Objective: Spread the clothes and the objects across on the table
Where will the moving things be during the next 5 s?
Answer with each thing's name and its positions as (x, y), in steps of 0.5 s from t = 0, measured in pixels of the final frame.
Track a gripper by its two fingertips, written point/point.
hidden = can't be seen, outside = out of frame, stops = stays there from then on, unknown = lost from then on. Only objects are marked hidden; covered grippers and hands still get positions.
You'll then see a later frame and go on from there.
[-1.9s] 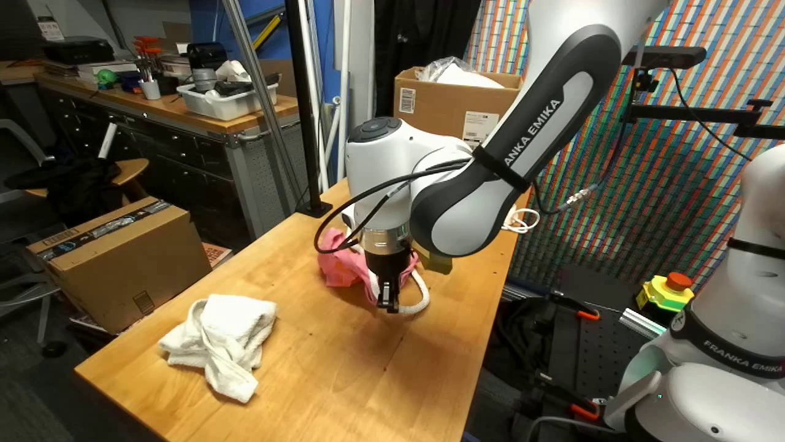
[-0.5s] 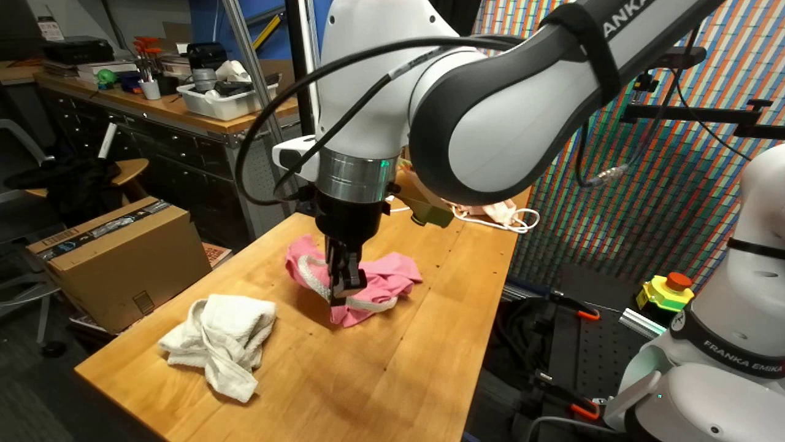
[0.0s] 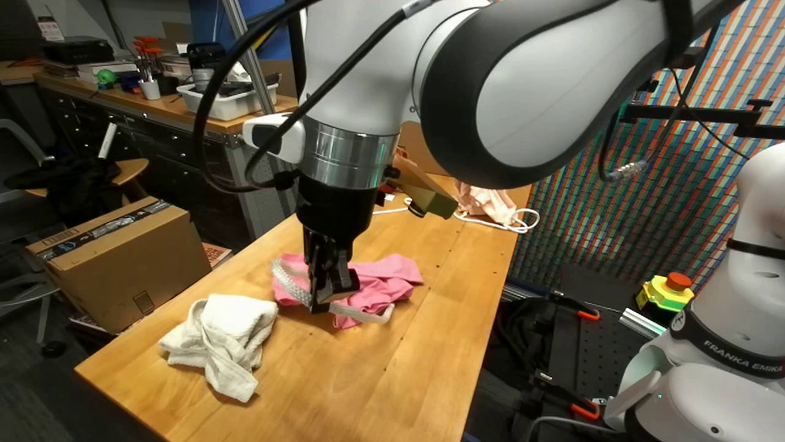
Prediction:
thick white rope: (320, 303) (319, 323) (308, 330) (296, 339) (292, 367) (324, 392) (334, 391) (348, 381) (367, 401) (388, 428) (386, 424)
gripper: (317, 301)/(319, 307) (319, 322)/(322, 327) (313, 328)/(315, 332) (302, 334)/(304, 338) (294, 361)/(297, 366) (343, 391)/(346, 396) (391, 384)/(394, 388) (424, 363)/(426, 366) (452, 370)/(455, 374) (480, 425)/(485, 429) (454, 421)/(458, 426)

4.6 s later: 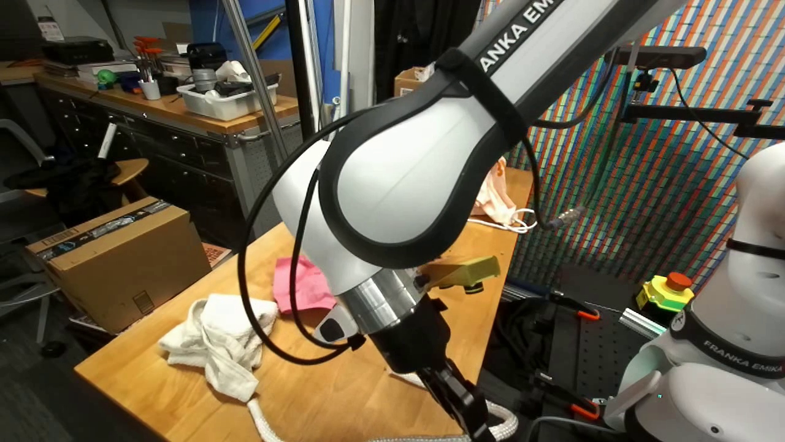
thick white rope: (392, 433) (384, 422) (375, 410) (382, 399) (388, 391) stops
gripper: (482, 433)/(487, 438) (442, 414)/(446, 419) (433, 403)/(436, 407) (443, 392)/(446, 396) (462, 381)/(464, 385) (460, 375)/(465, 385) (446, 346)/(461, 374) (423, 282)/(433, 314) (401, 264)/(399, 297) (386, 253)/(379, 287) (381, 259)/(372, 294)

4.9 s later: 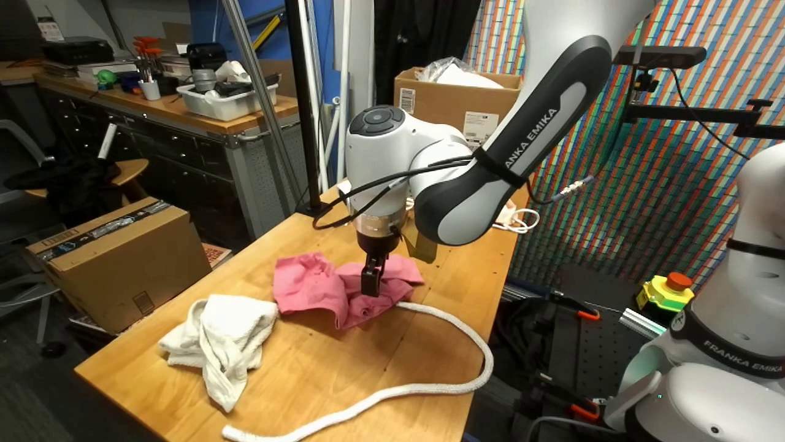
pink cloth: (347, 287) (346, 286) (345, 285) (344, 282) (339, 273) (334, 268) stops
gripper: (382, 258)/(374, 293) (370, 259)/(359, 294) (355, 259)/(345, 293) (350, 260)/(341, 292) (343, 242)/(332, 272) (330, 240)/(317, 270) (325, 236)/(312, 266) (337, 222)/(324, 253) (386, 215)/(374, 243) (430, 217)/(416, 240) (447, 215)/(433, 229)

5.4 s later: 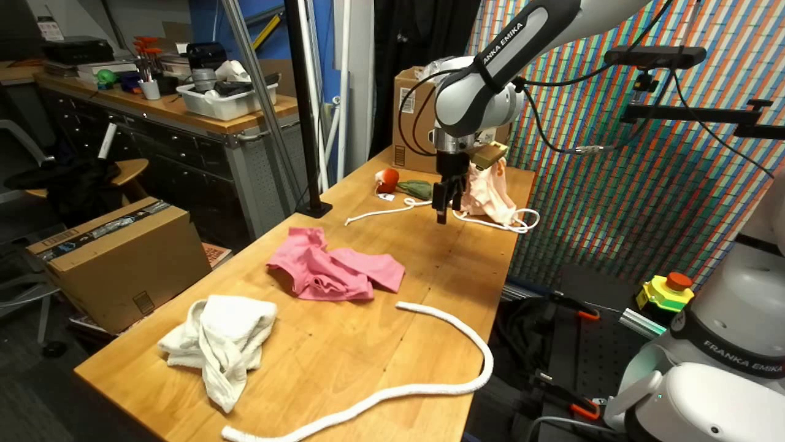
gripper: (456, 209)/(443, 222) (465, 214)/(451, 228) (478, 219)/(464, 232) (487, 216)/(474, 228) (491, 225)/(478, 237) (489, 229)/(477, 237) (479, 234)/(476, 237) (468, 234)/(467, 235) (445, 228)/(444, 229) (454, 228)/(452, 231) (477, 222)/(469, 234)

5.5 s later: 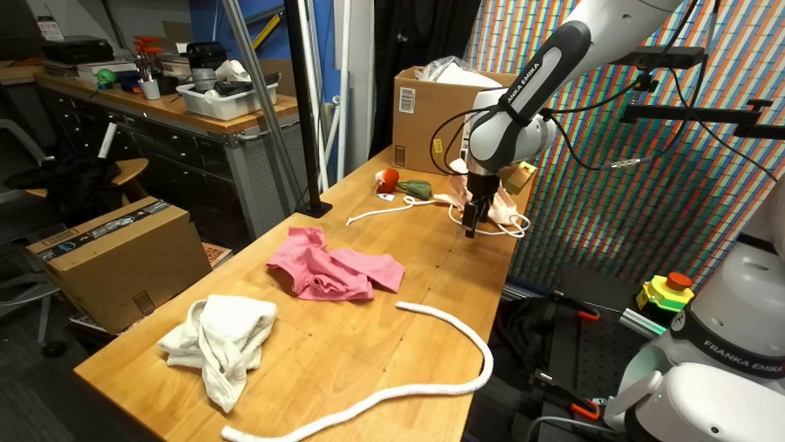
thin white cord: (453, 219) (453, 219) (453, 219) (453, 219) (453, 219) (447, 221) (438, 223) (430, 225) (425, 229) (420, 232) (416, 236)
gripper: (482, 221)/(471, 236) (483, 228)/(470, 242) (480, 228)/(468, 241) (475, 229)/(464, 241) (474, 232)/(463, 243) (466, 243)/(462, 247) (463, 247)/(463, 248) (450, 257)/(450, 257) (429, 271)/(429, 272) (414, 279)/(414, 280) (402, 277)/(402, 278)

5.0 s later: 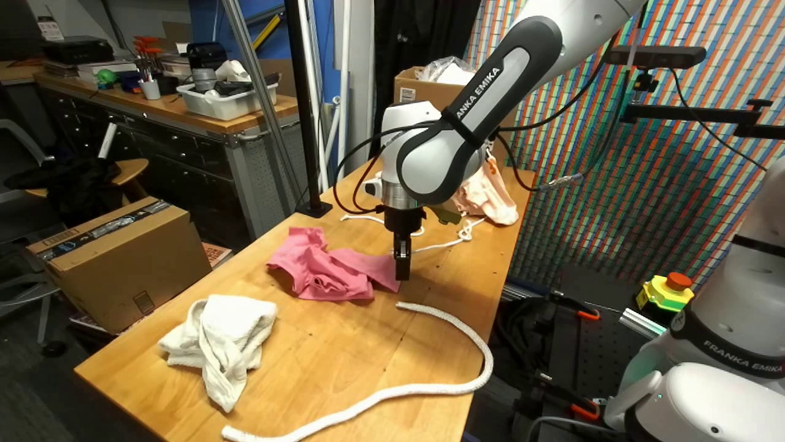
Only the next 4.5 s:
thin white cord: (416, 236) (416, 236) (409, 237) (400, 229) (397, 224) (396, 220) (392, 212) (361, 224) (347, 233) (355, 232)
gripper: (402, 277)/(402, 278) (389, 272)/(389, 273) (367, 251)/(367, 251) (343, 211)/(343, 211) (341, 190)/(340, 190) (350, 178)/(350, 178) (341, 174)/(340, 174) (307, 165)/(306, 165) (304, 158)/(303, 158) (356, 161)/(355, 161)

